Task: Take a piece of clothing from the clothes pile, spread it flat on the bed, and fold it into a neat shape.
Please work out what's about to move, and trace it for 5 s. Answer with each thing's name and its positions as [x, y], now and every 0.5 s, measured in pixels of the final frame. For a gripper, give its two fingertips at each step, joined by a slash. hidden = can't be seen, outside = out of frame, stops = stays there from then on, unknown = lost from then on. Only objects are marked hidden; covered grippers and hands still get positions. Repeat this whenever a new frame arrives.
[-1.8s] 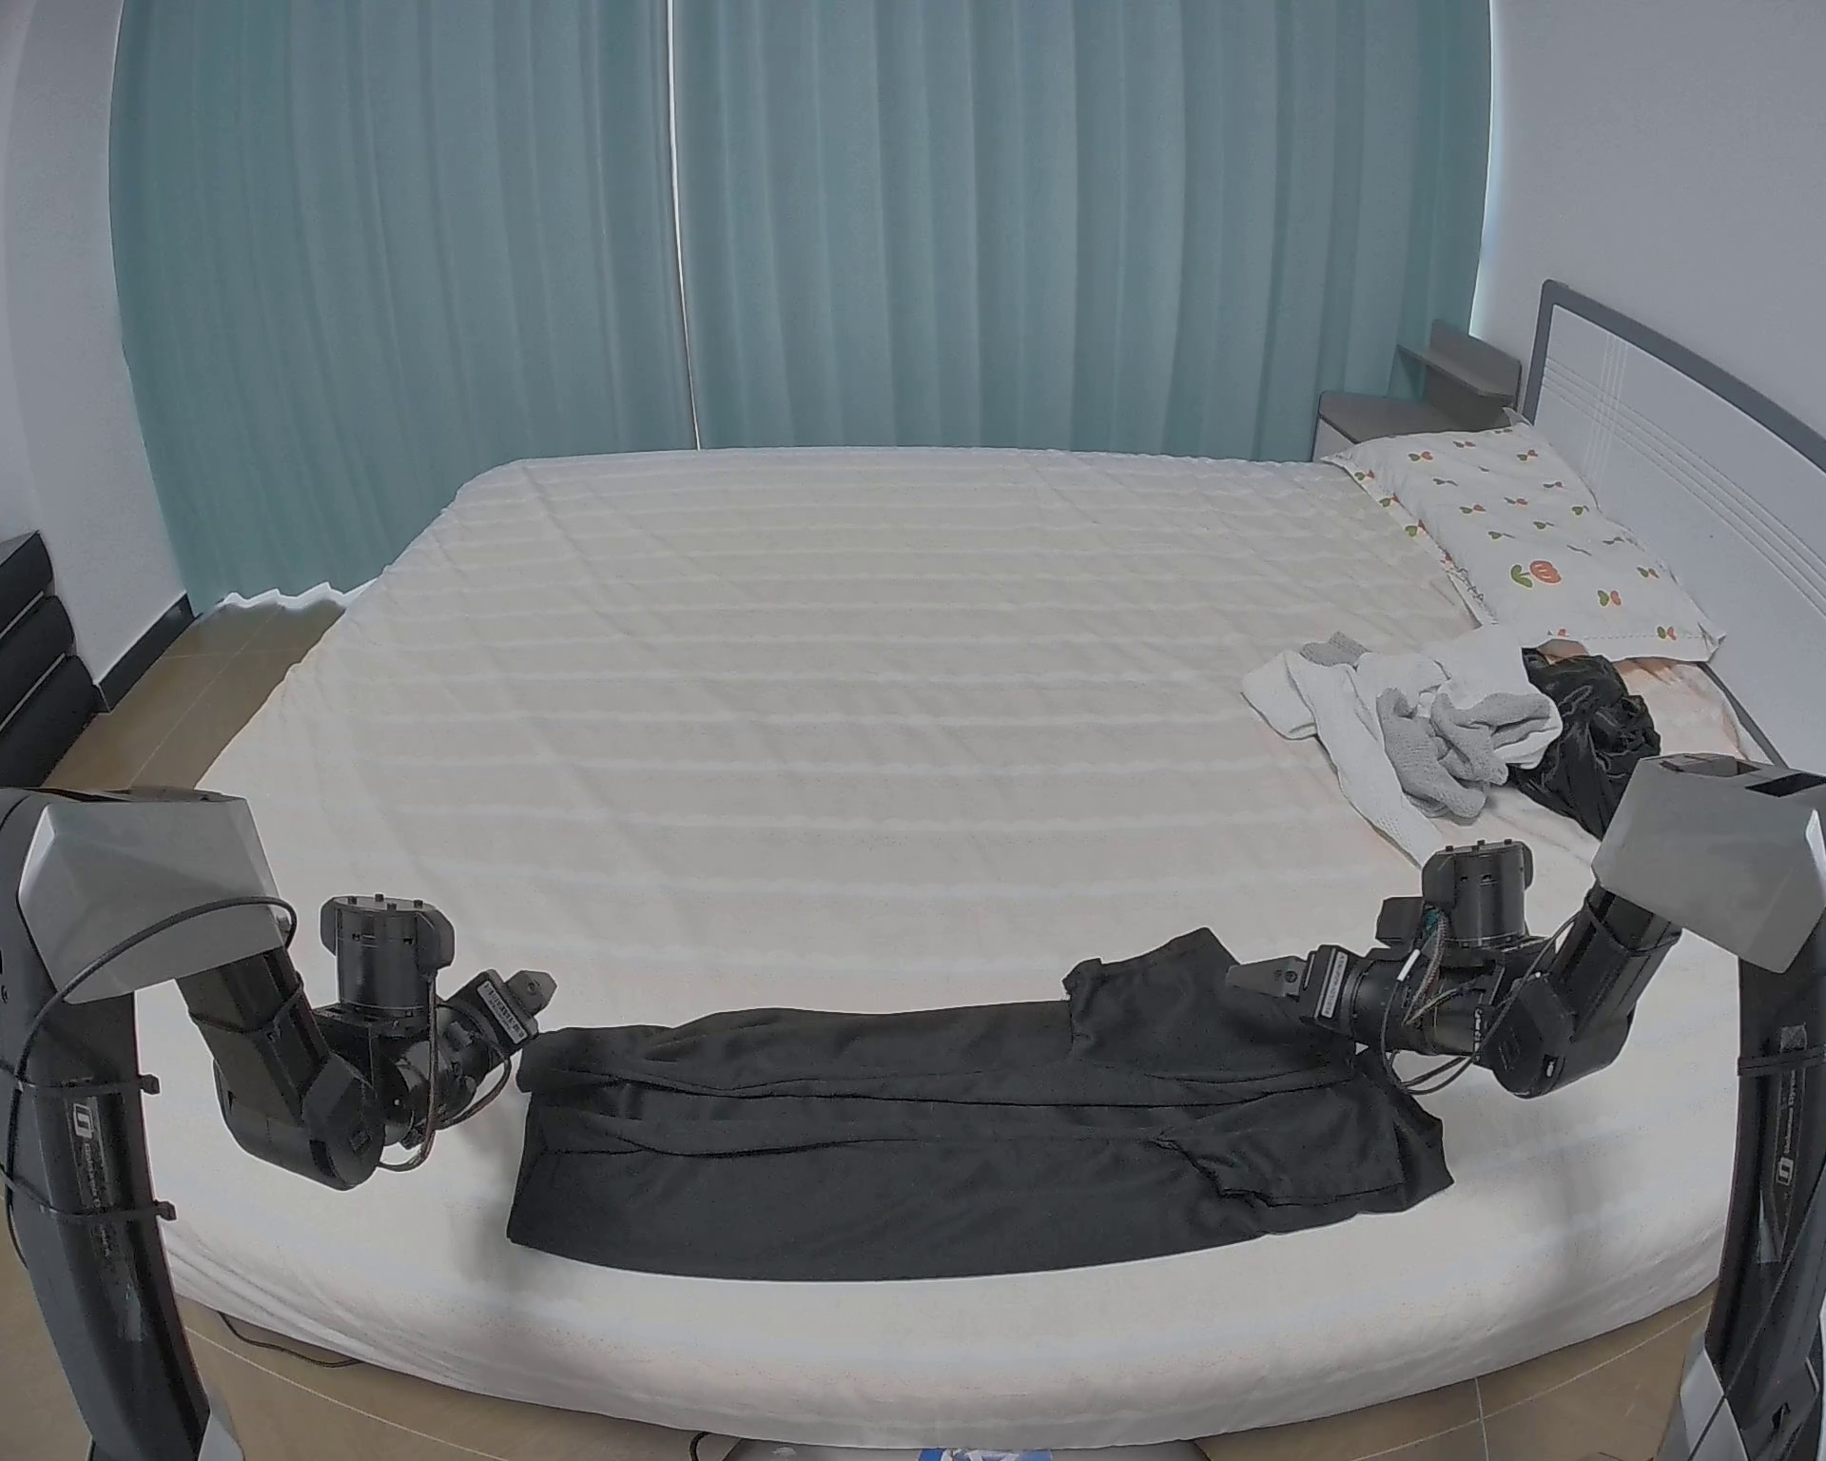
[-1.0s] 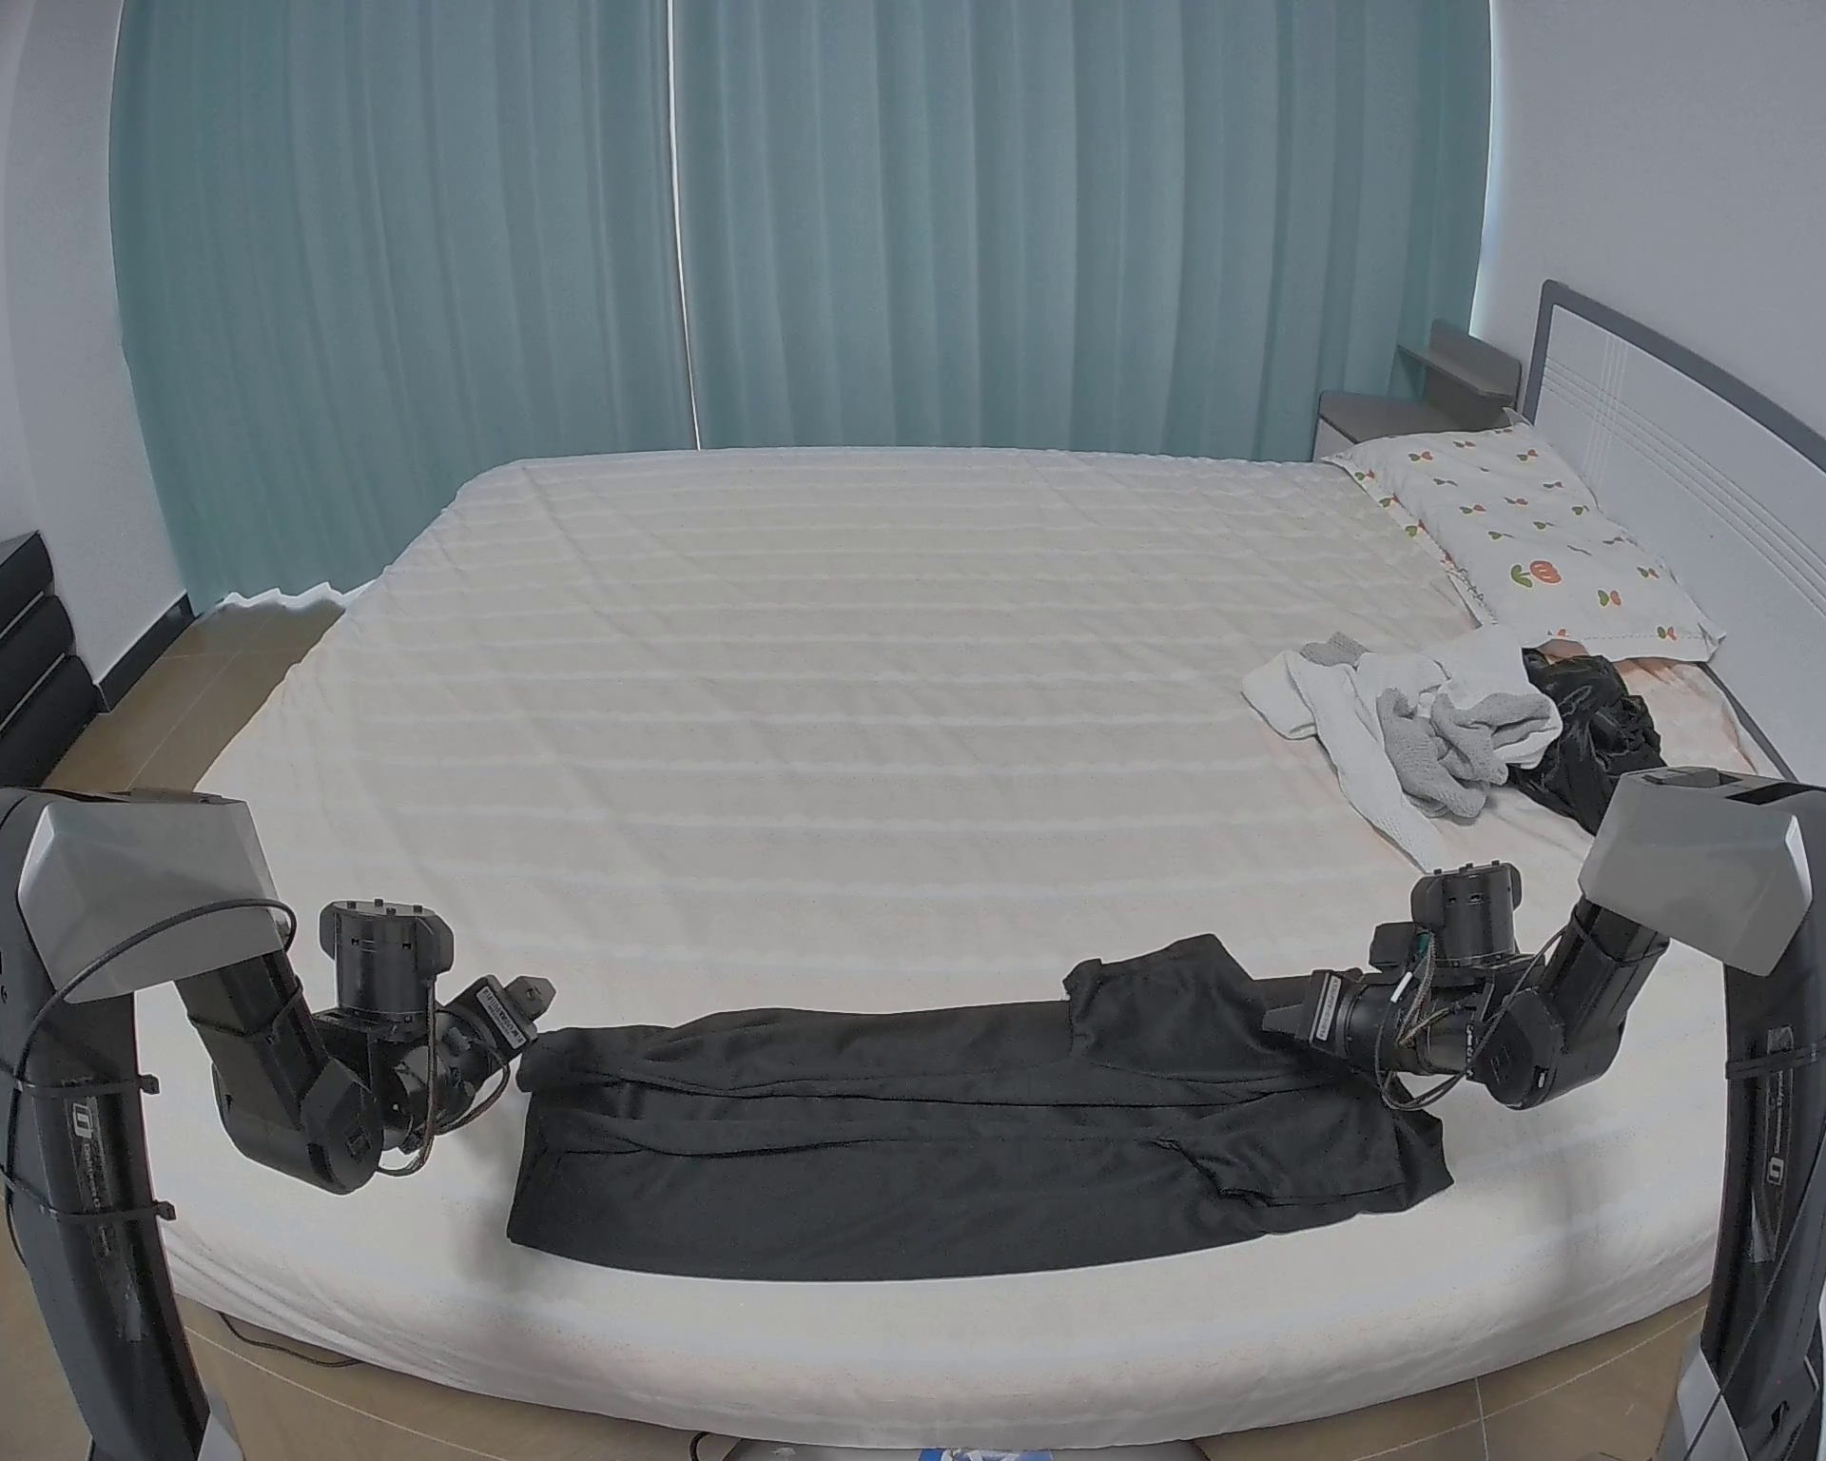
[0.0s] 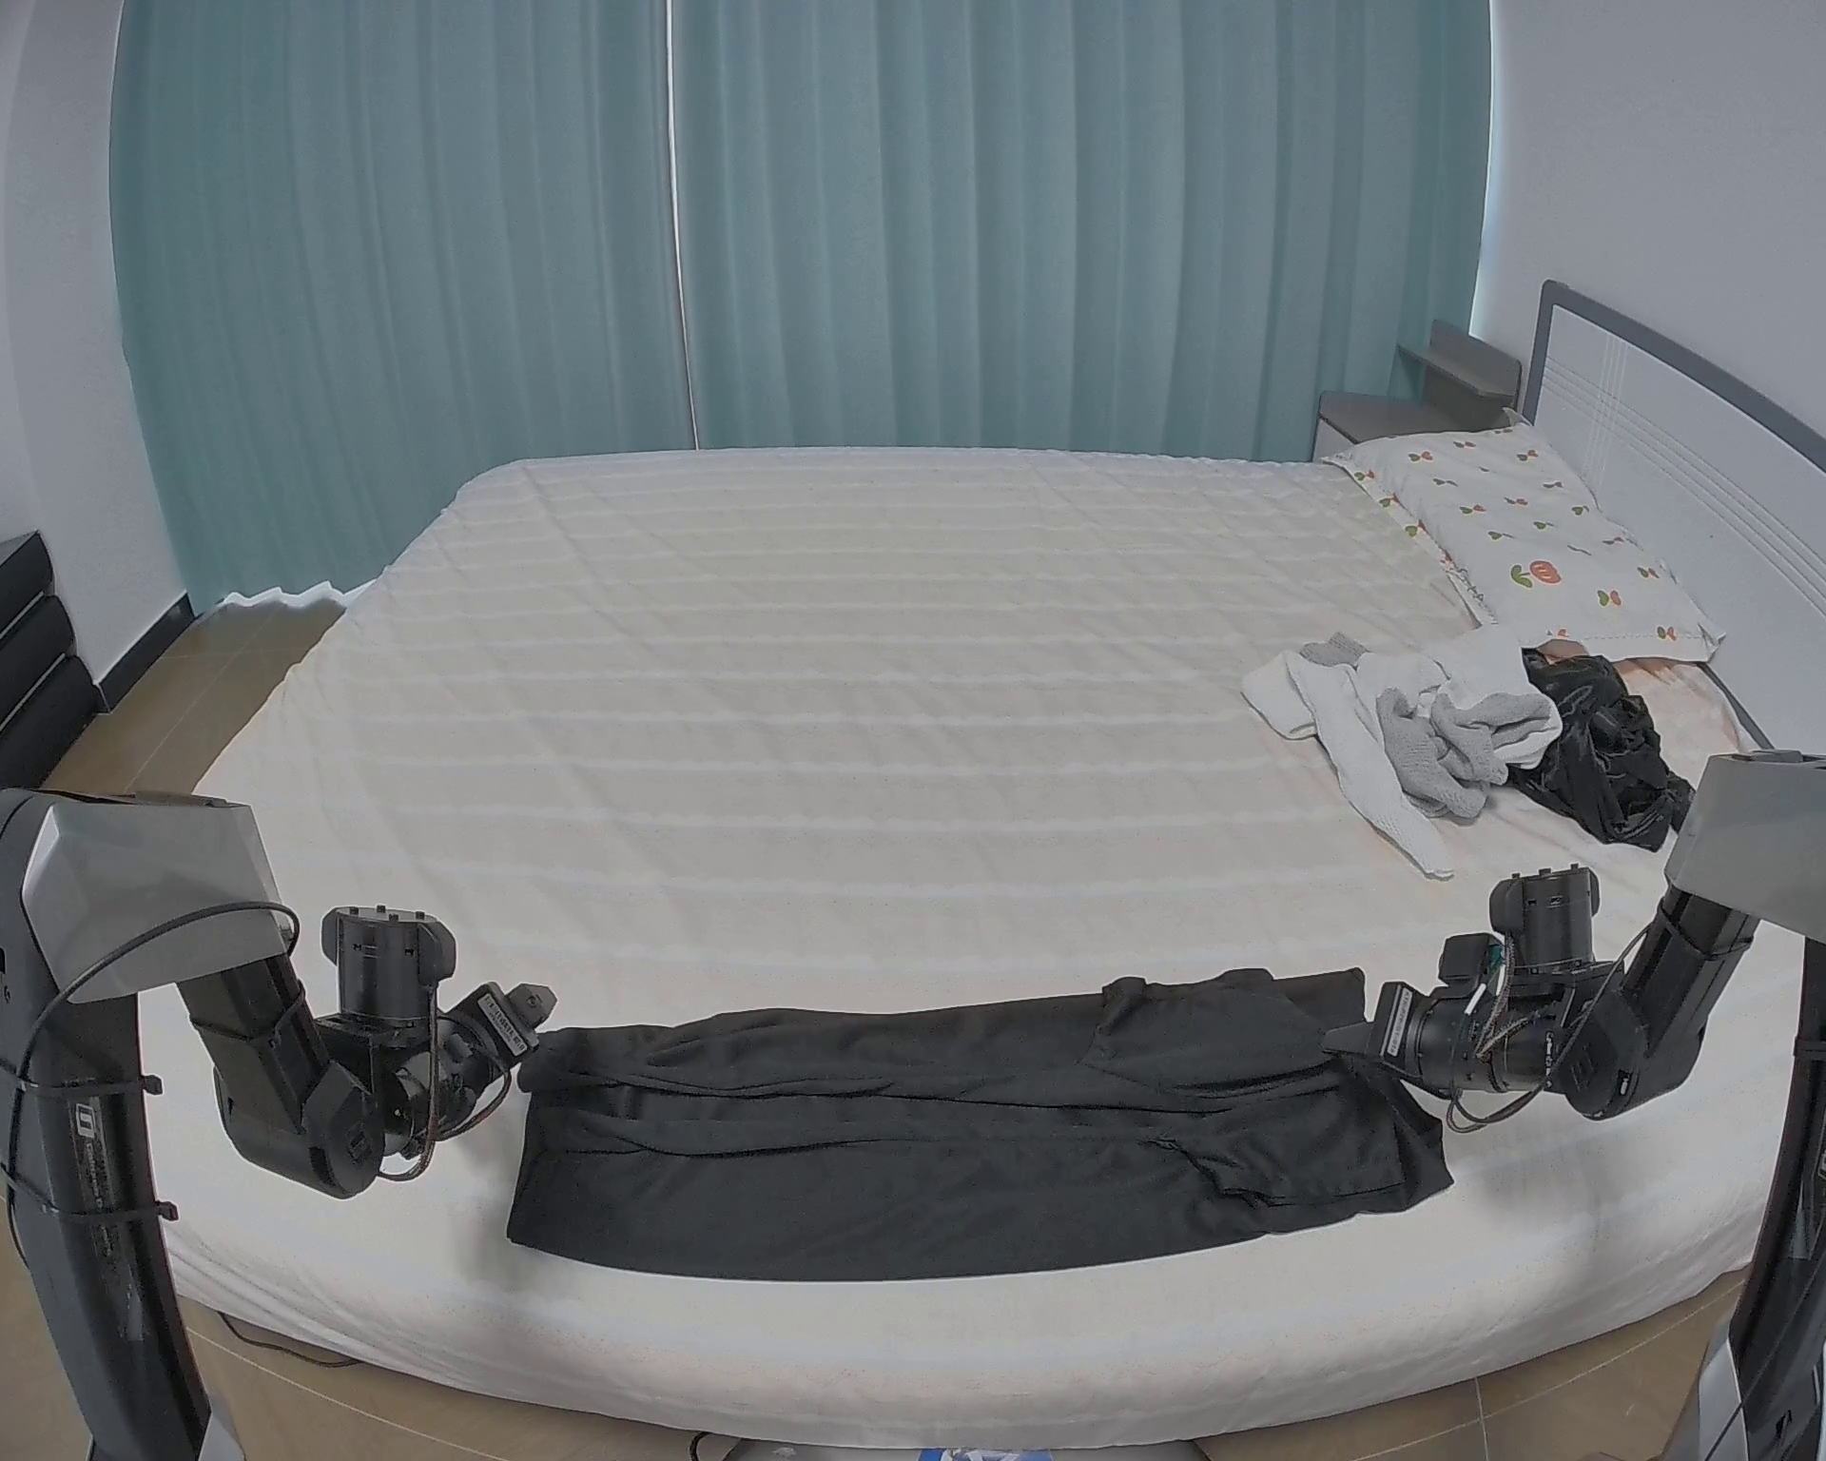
robot's left gripper: [462, 1065]/[551, 998] [461, 1067]/[551, 999] [470, 1083]/[562, 1017] [512, 1090]/[605, 1025] [509, 1079]/[602, 1014] [539, 1048]/[544, 1045] [537, 1033]/[542, 1030] [534, 1025]/[539, 1022] [529, 1004]/[534, 1000] [512, 902]/[517, 899] [525, 978]/[530, 975]
robot's right gripper: [1334, 1034]/[1338, 1036] [1348, 1060]/[1357, 1065] [1325, 981]/[1393, 1052] [1316, 1002]/[1383, 1090] [1307, 1005]/[1377, 1090] [1272, 1026]/[1341, 1121] [1239, 1019]/[1310, 1114] [1252, 1059]/[1272, 1085] [1278, 1042]/[1282, 1048] [1291, 881]/[1294, 886] [1306, 956]/[1309, 961]

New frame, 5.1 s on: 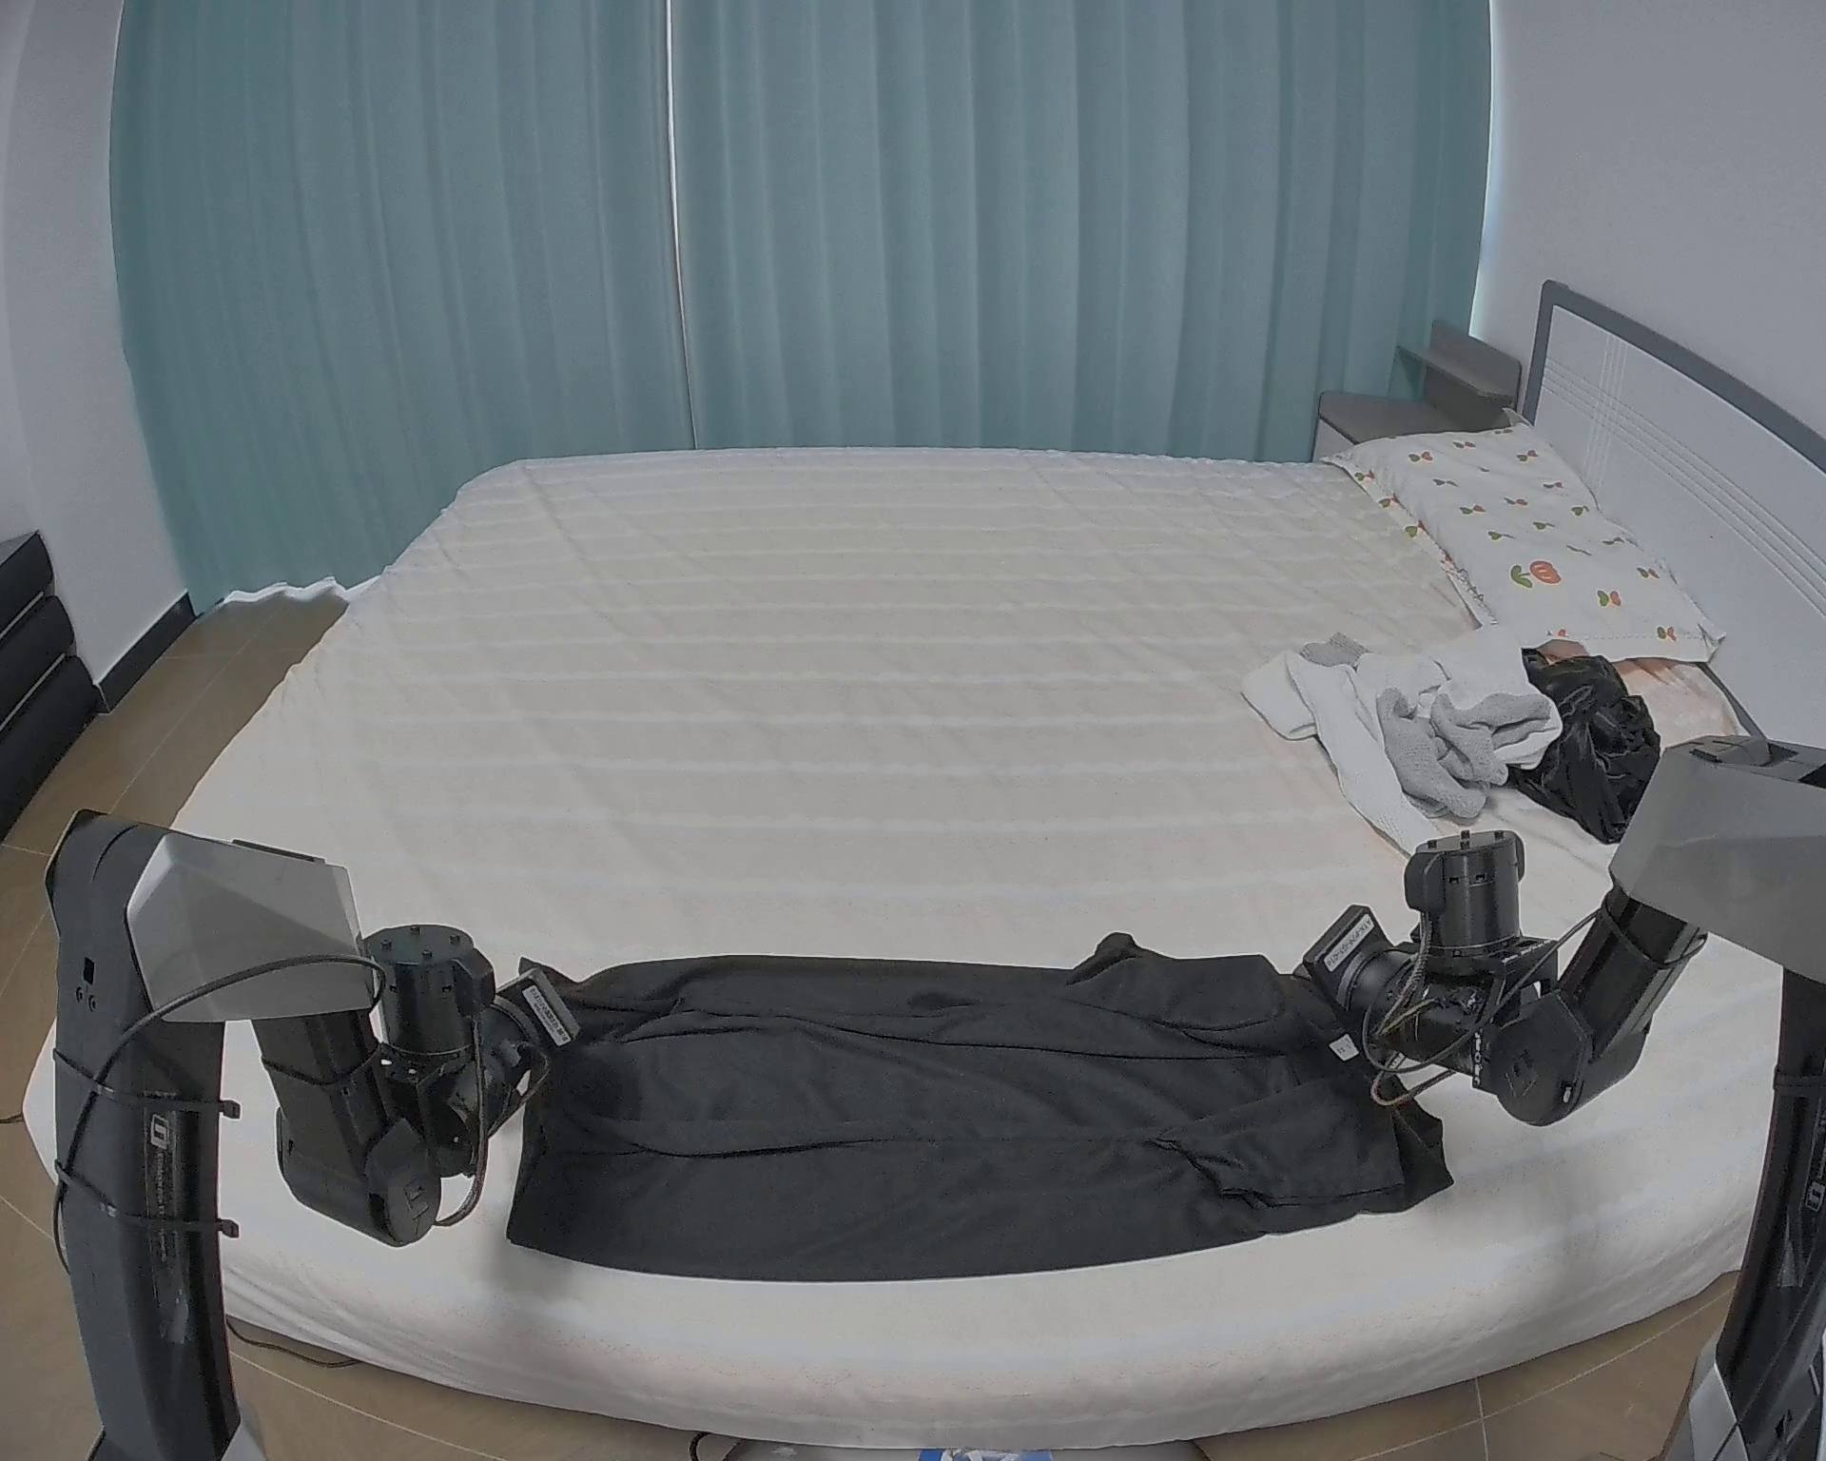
black T-shirt: [970, 1107] [970, 1107] [970, 1107] [970, 1107] [970, 1107] [964, 1099] [959, 1070] [953, 1053] [960, 1079] [976, 1114] [978, 1118]
robot's left gripper: [529, 990]/[535, 987] [529, 992]/[535, 989] [528, 991]/[534, 987] [528, 989]/[533, 986] [524, 982]/[530, 979] [519, 924]/[525, 921] [519, 889]/[524, 886] [495, 877]/[500, 874] [498, 917]/[504, 914] [512, 1002]/[518, 1000] [518, 1001]/[524, 999]
robot's right gripper: [1298, 968]/[1301, 973] [1249, 937]/[1318, 1028] [1210, 961]/[1281, 1059] [1212, 978]/[1264, 1041] [1266, 995]/[1270, 1000] [1309, 901]/[1312, 906] [1335, 866]/[1338, 872] [1324, 836]/[1326, 842] [1323, 907]/[1326, 912] [1317, 992]/[1321, 996] [1315, 969]/[1319, 973]

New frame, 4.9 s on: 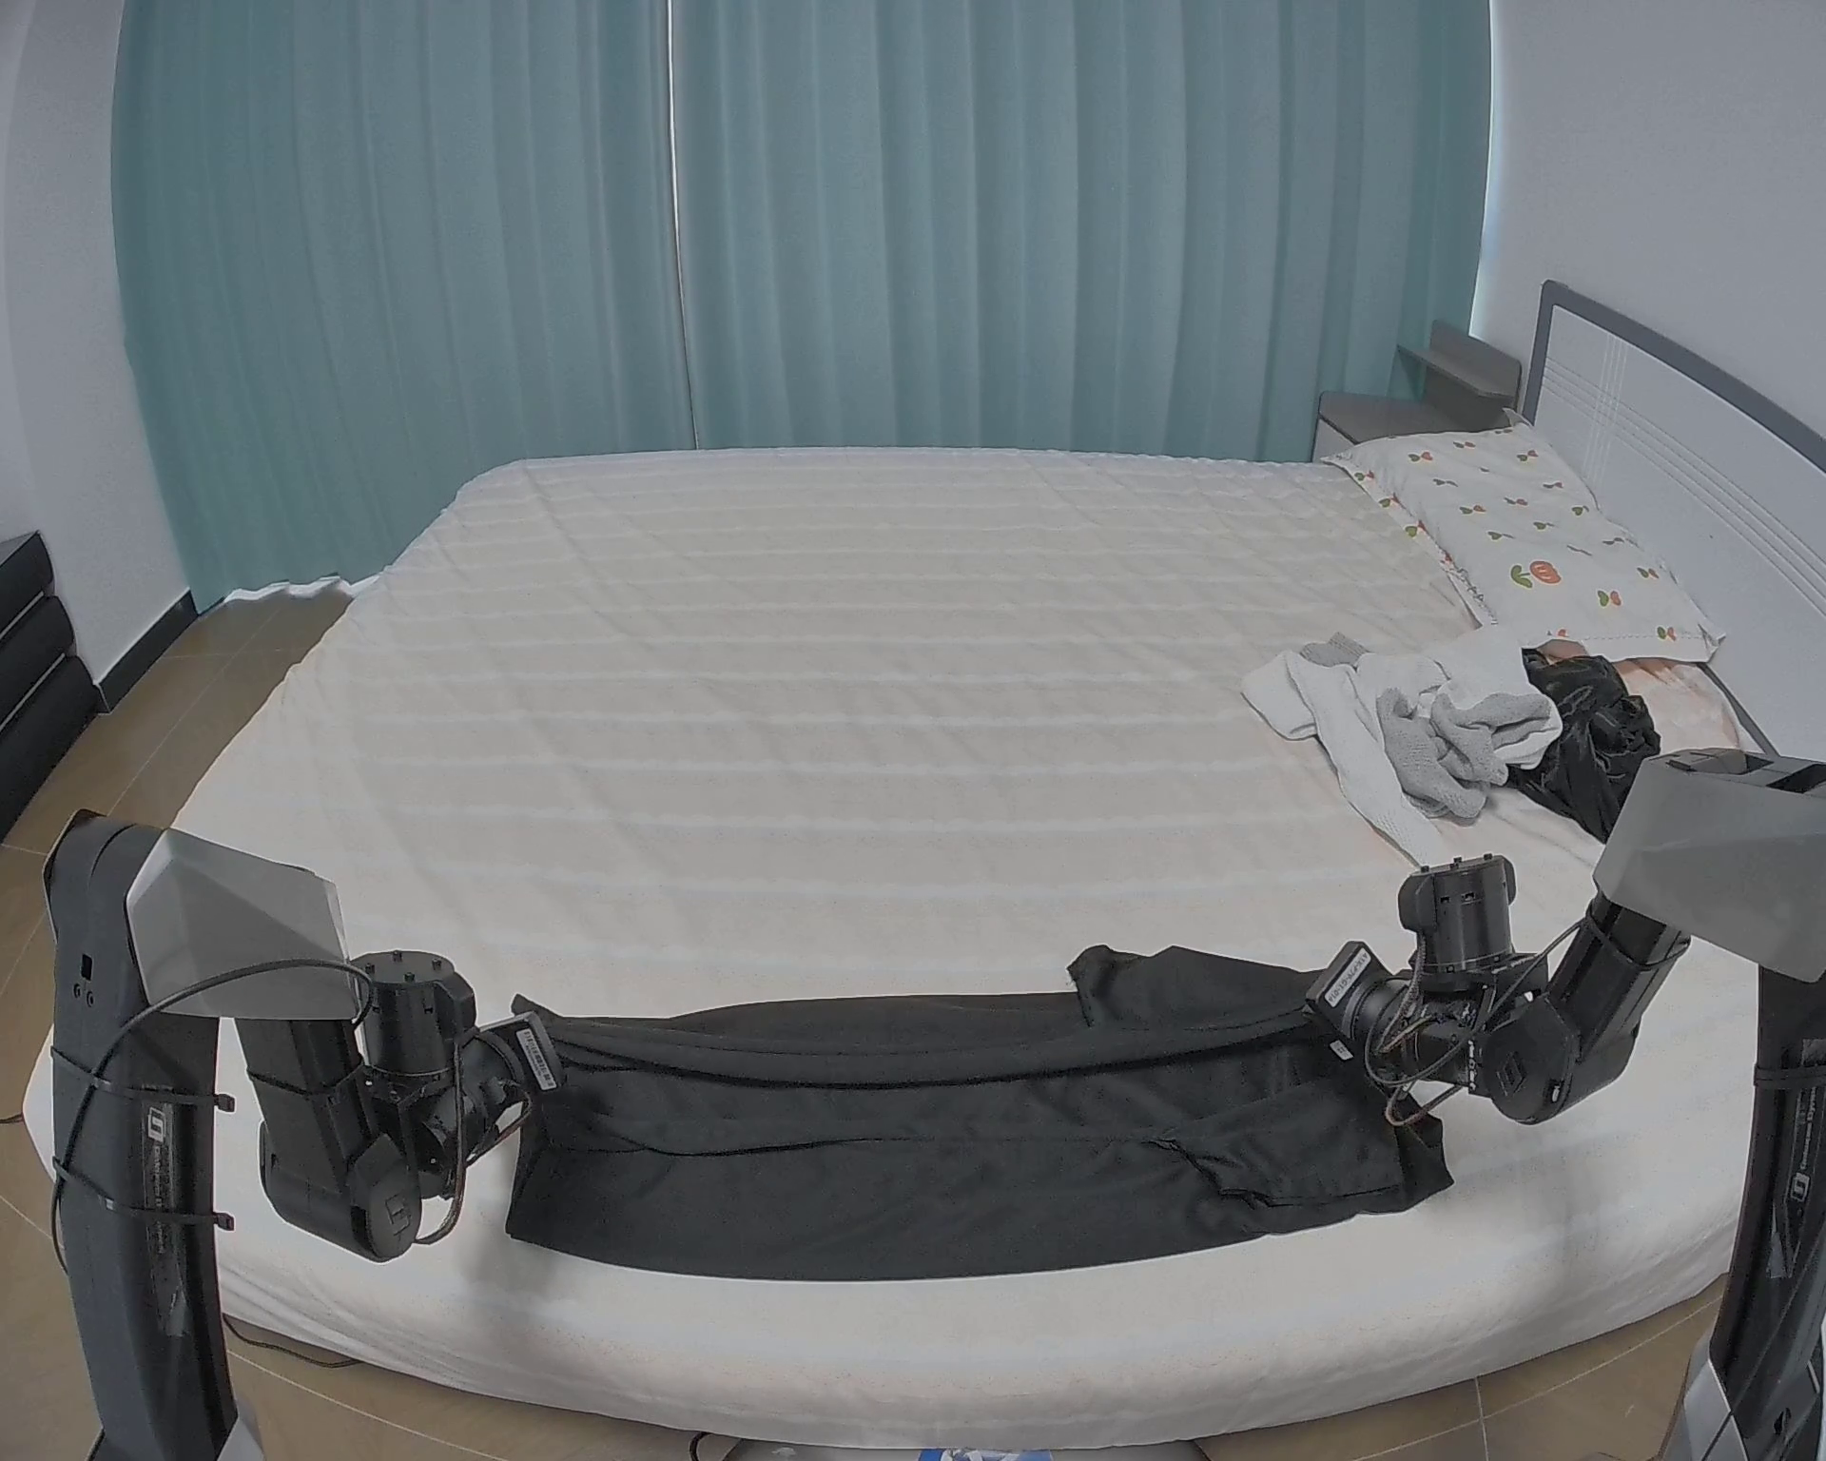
robot's left gripper: [517, 1021]/[523, 1019] [502, 890]/[508, 888] [502, 1006]/[508, 1004] [509, 1062]/[516, 1060] [483, 1091]/[561, 1080] [429, 1095]/[534, 1063] [444, 1088]/[536, 1035] stops
robot's right gripper: [1317, 994]/[1321, 999] [1320, 826]/[1323, 831] [1324, 971]/[1328, 975] [1315, 1036]/[1319, 1040] [1287, 1028]/[1342, 1073] [1334, 945]/[1404, 1015] [1250, 933]/[1329, 983] [1234, 983]/[1291, 1011] [1283, 1020]/[1288, 1023] [1245, 970]/[1320, 1012] [1269, 1006]/[1274, 1009]

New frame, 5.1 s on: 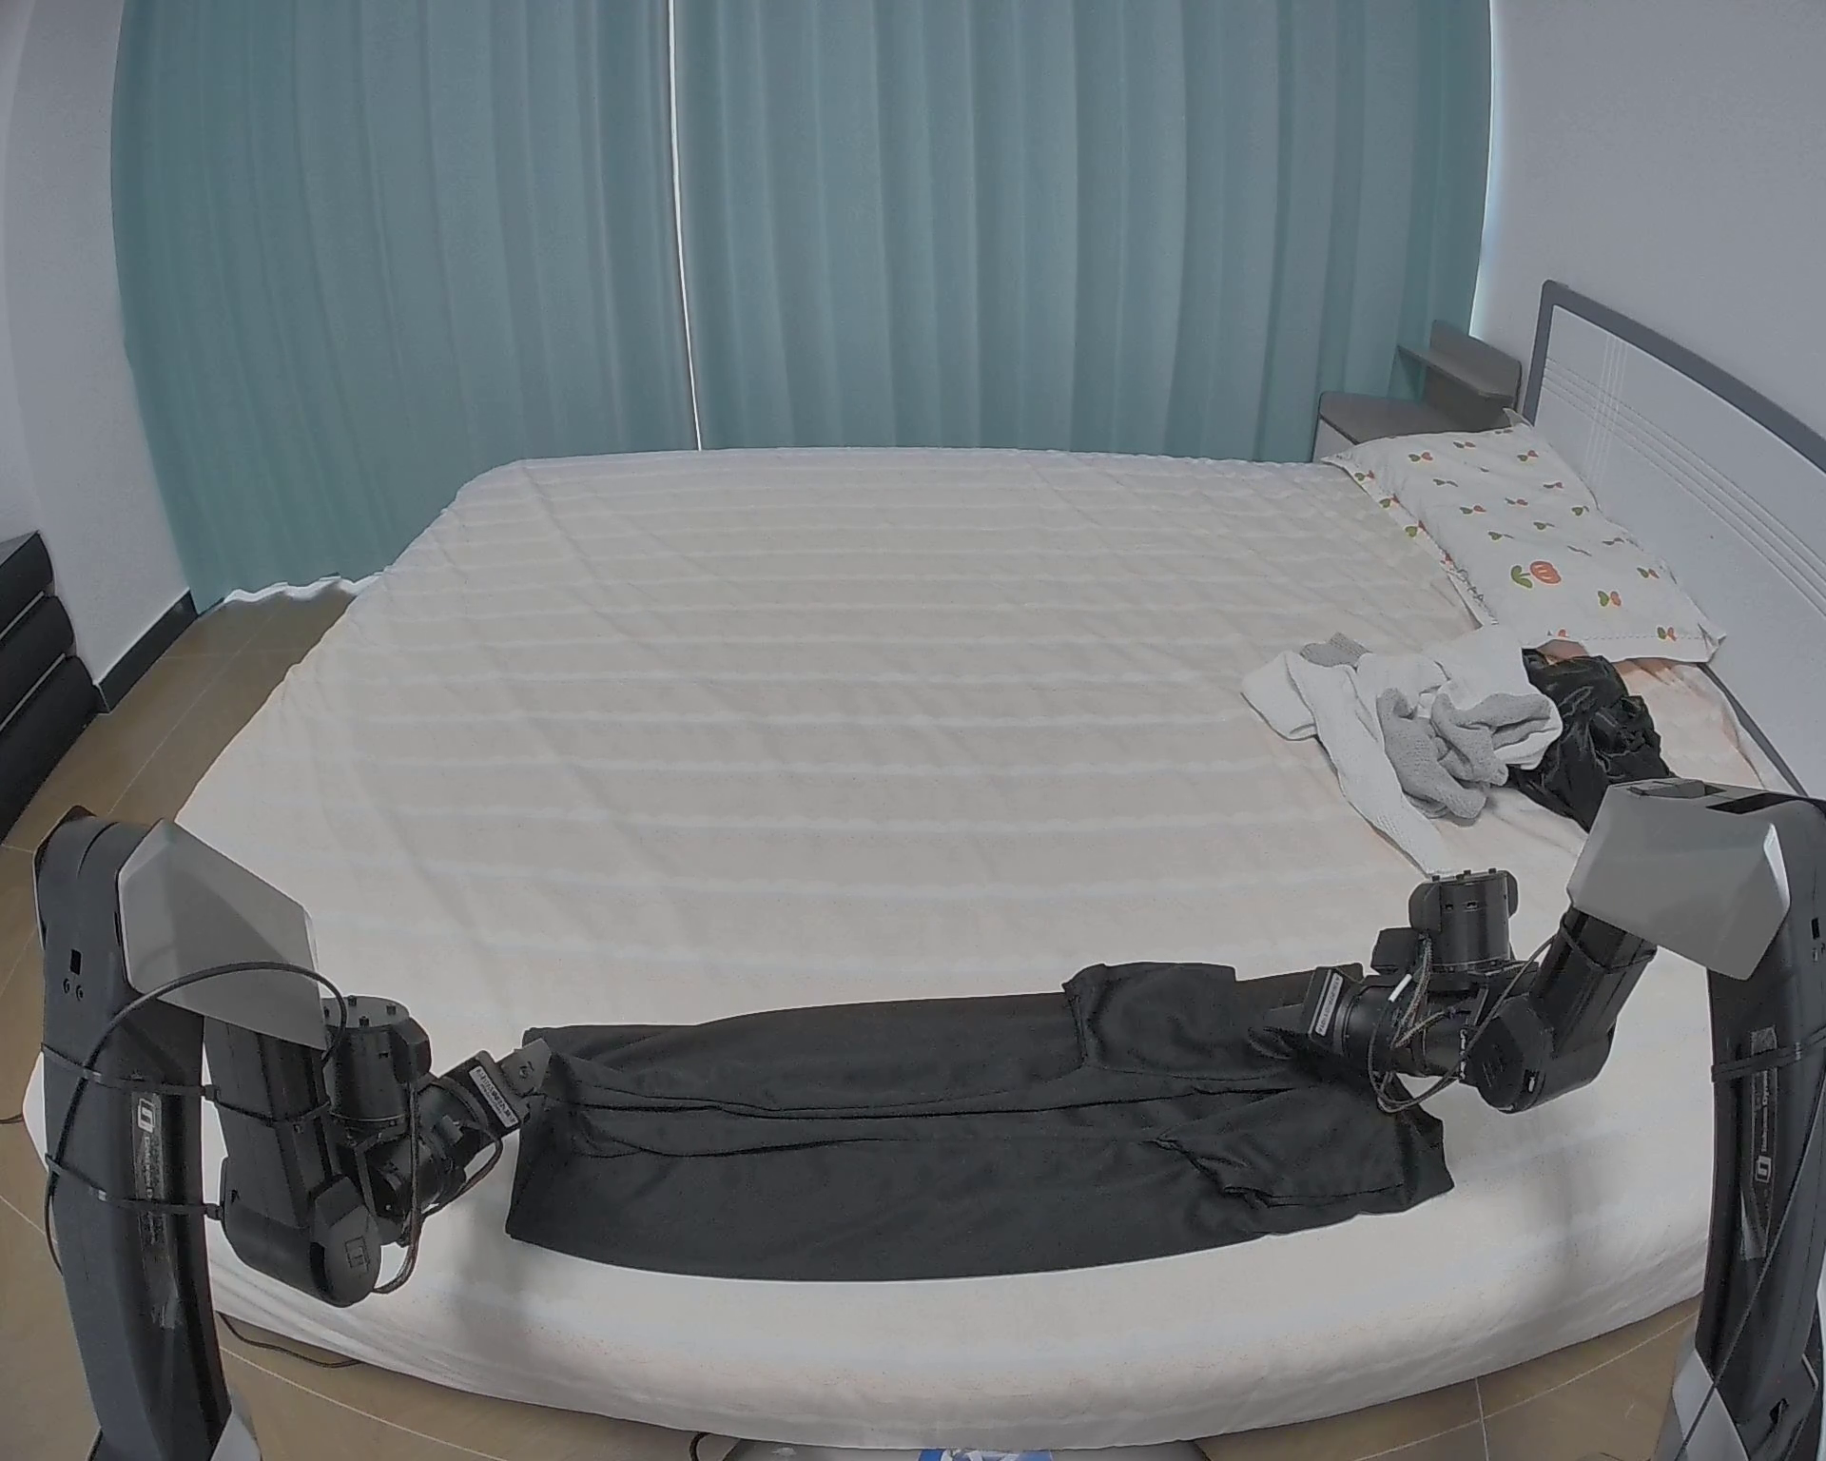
robot's left gripper: [451, 1101]/[541, 1049] [449, 1103]/[540, 1050] [449, 1103]/[539, 1050] [451, 1101]/[542, 1049] [479, 1097]/[582, 1069] [514, 1061]/[624, 1054] [511, 1097]/[623, 1099] [536, 1106]/[644, 1113] [569, 1104]/[579, 1104] [549, 1093]/[558, 1093] [545, 1066]/[555, 1065]
robot's right gripper: [1273, 1013]/[1276, 1016] [1298, 1027]/[1302, 1029] [1318, 1045]/[1322, 1048] [1298, 1035]/[1355, 1068] [1337, 1023]/[1407, 1072] [1353, 1043]/[1422, 1090] [1351, 1045]/[1418, 1096] [1344, 1053]/[1412, 1102] [1345, 1066]/[1413, 1116] stops

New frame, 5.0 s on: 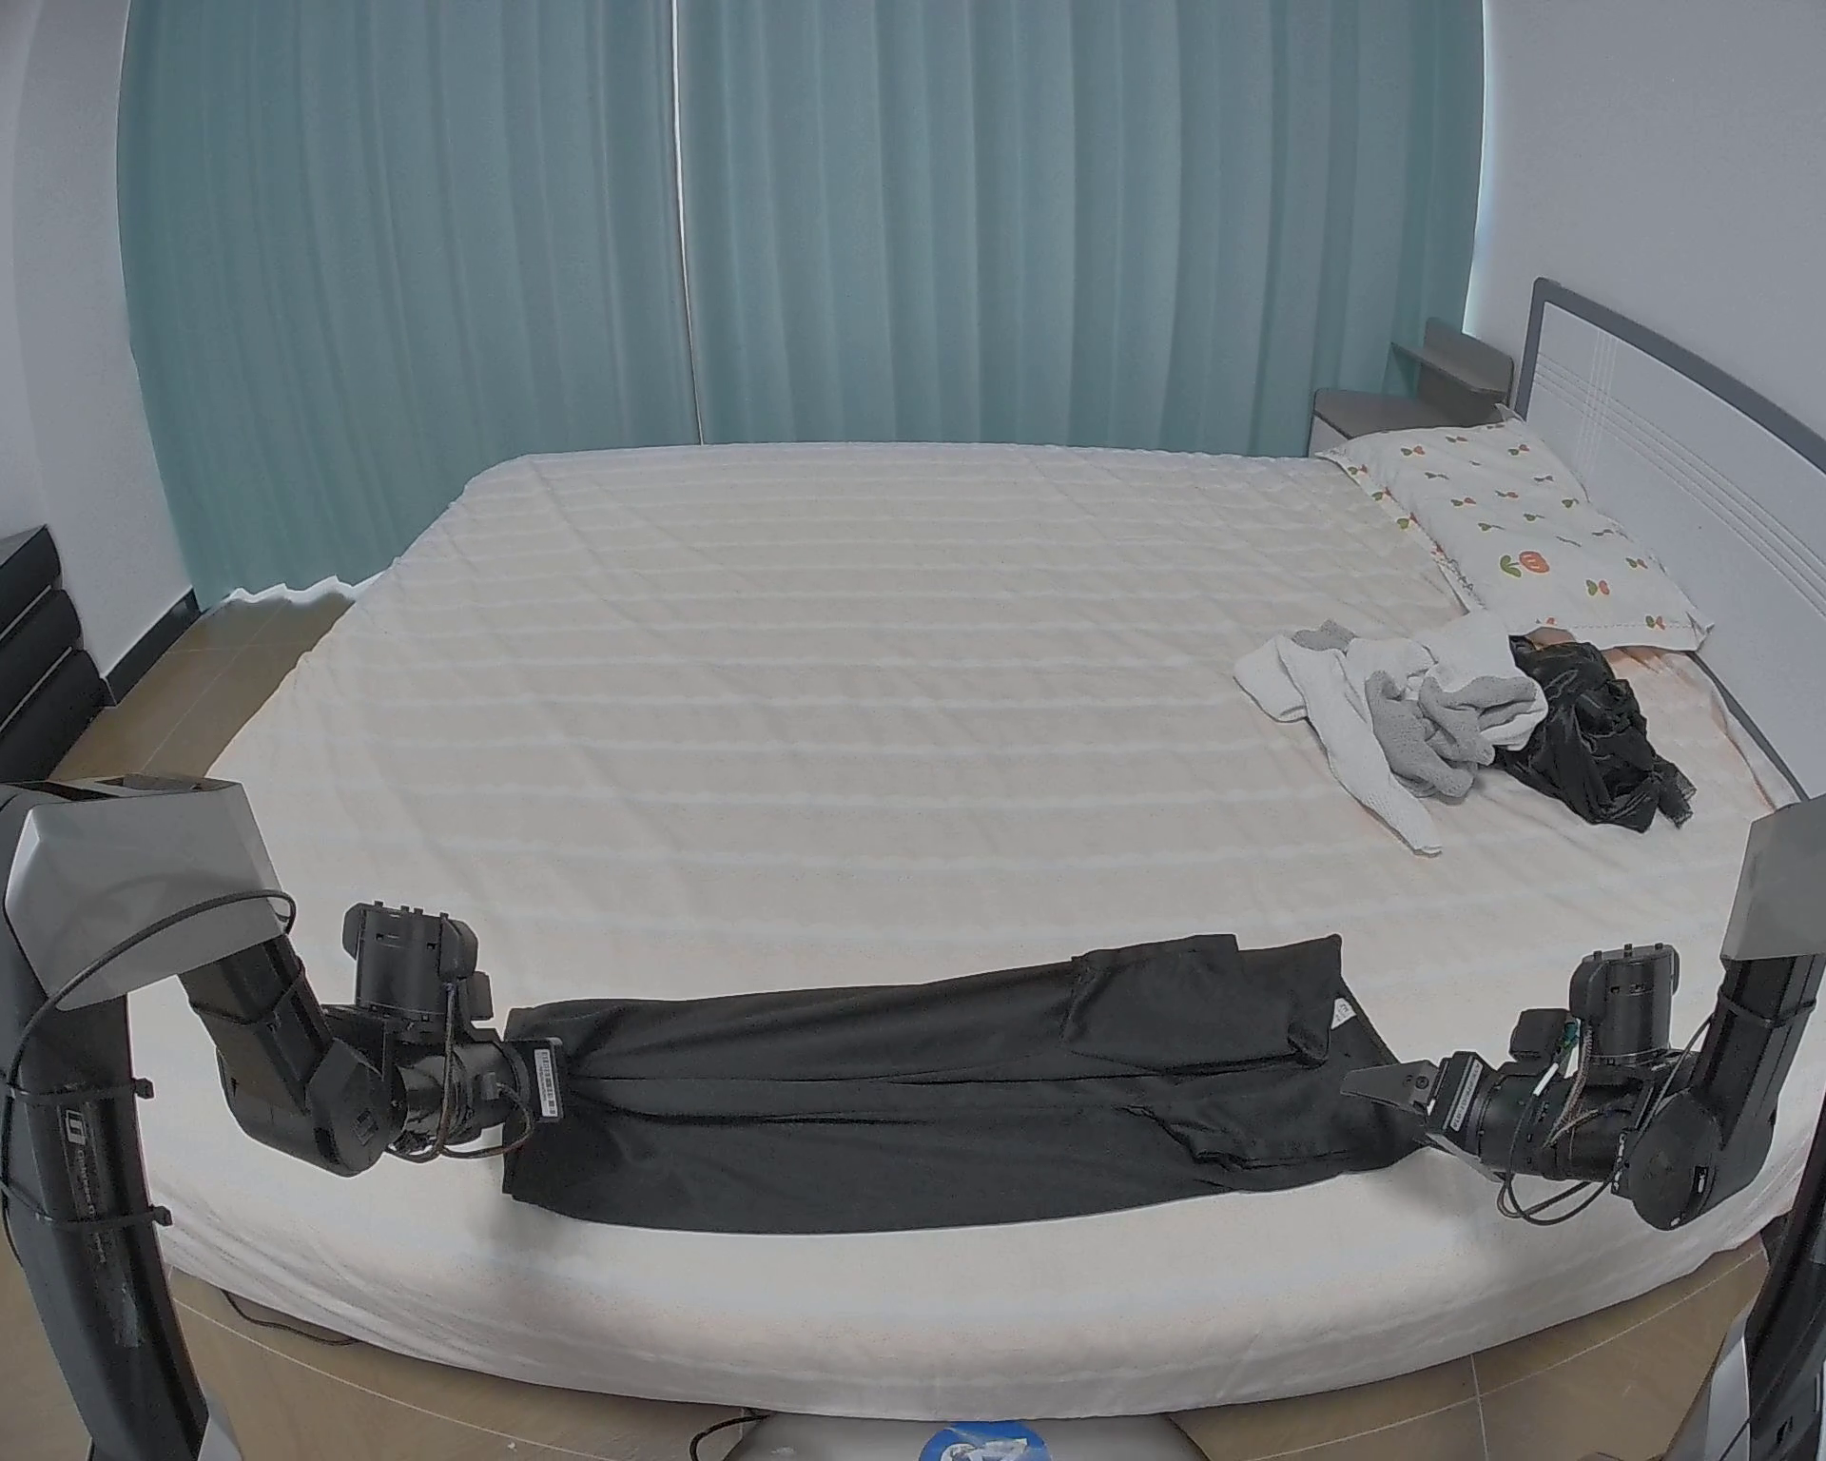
black T-shirt: [967, 1093] [964, 1082] [936, 1084] [886, 1075] [812, 1078] [787, 1090] [787, 1100] [788, 1101] [788, 1101] [808, 1085] [832, 1065]
robot's left gripper: [545, 1066]/[555, 1065] [570, 1047]/[580, 1046] [649, 1013]/[660, 1012] [780, 964]/[793, 963] [889, 984]/[901, 983] [916, 989]/[934, 986] [878, 1037]/[1011, 983] [710, 1098]/[835, 1042] [676, 1110]/[799, 1054] [678, 1099]/[802, 1045] [643, 1089]/[767, 1035]
robot's right gripper: [1352, 1075]/[1420, 1125] [1354, 1062]/[1422, 1111] [1359, 1060]/[1422, 1113] [1355, 1068]/[1419, 1120] [1338, 1074]/[1403, 1124] [1333, 1077]/[1398, 1126] [1330, 1085]/[1396, 1132] [1315, 1094]/[1384, 1138] [1293, 1097]/[1365, 1138] [1291, 1097]/[1363, 1139] [1264, 1078]/[1342, 1117]

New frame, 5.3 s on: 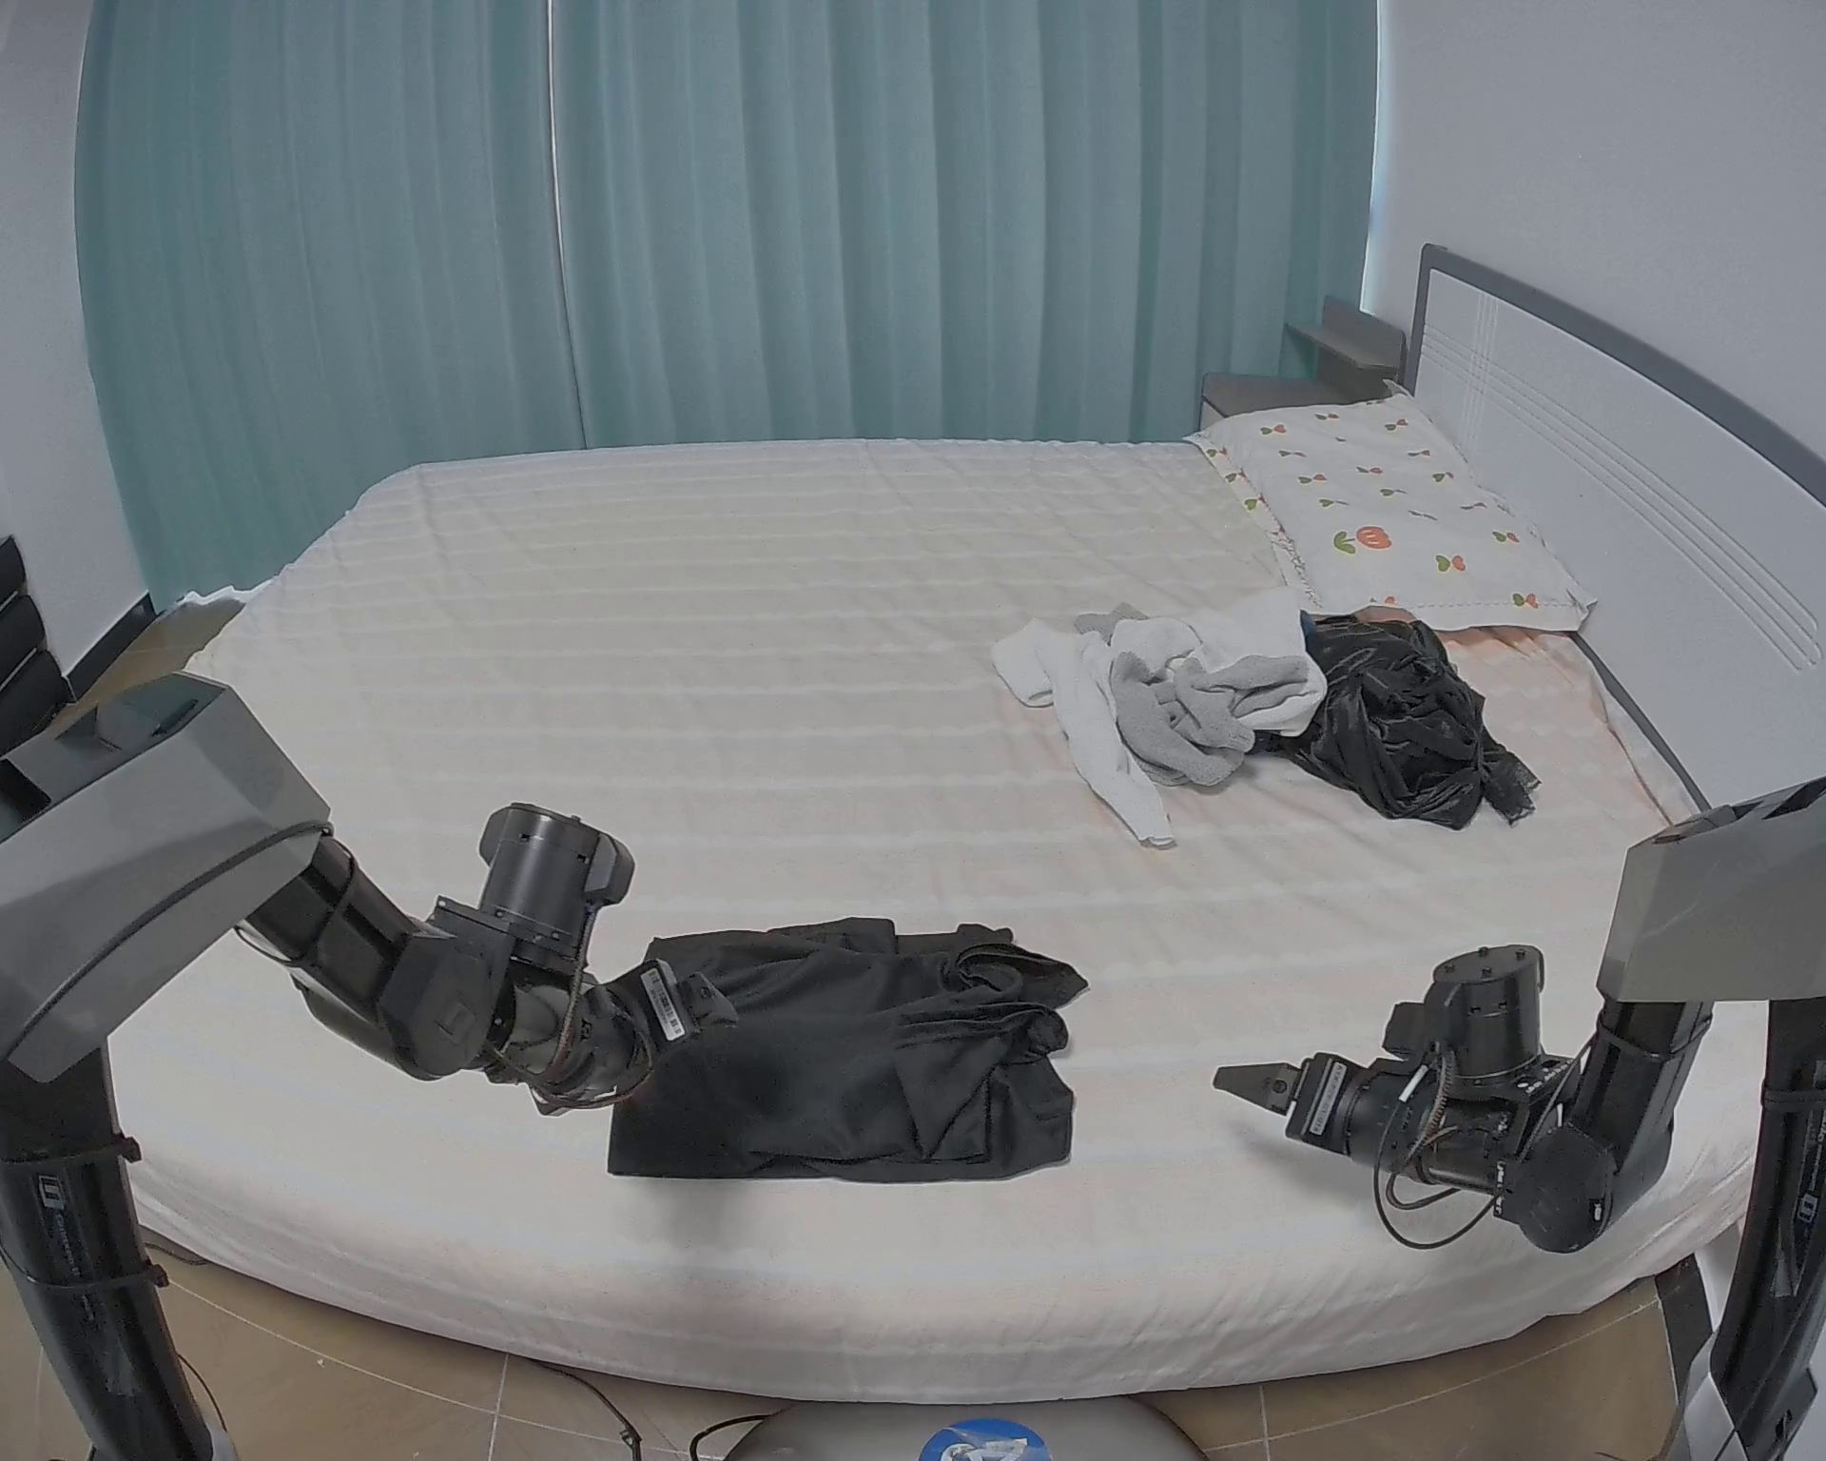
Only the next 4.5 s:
black T-shirt: [847, 1053] [972, 1053] [1051, 1064] [1064, 1069] stops
robot's left gripper: [606, 1079]/[722, 1013] [593, 1053]/[689, 963] [617, 1065]/[709, 972] [616, 1079]/[708, 988] [618, 1088]/[711, 998] [619, 1098]/[714, 1010] [619, 1103]/[713, 1015] [614, 1121]/[708, 1034] stops
robot's right gripper: [1217, 1066]/[1309, 1103] [1139, 1025]/[1250, 1060] [1102, 989]/[1226, 1011] [1210, 1019]/[1217, 1020] [1290, 1074]/[1296, 1076] [1290, 1075]/[1395, 1095] [1288, 954]/[1390, 985] [1155, 947]/[1258, 992] [1172, 933]/[1235, 969] [1243, 919]/[1248, 923]

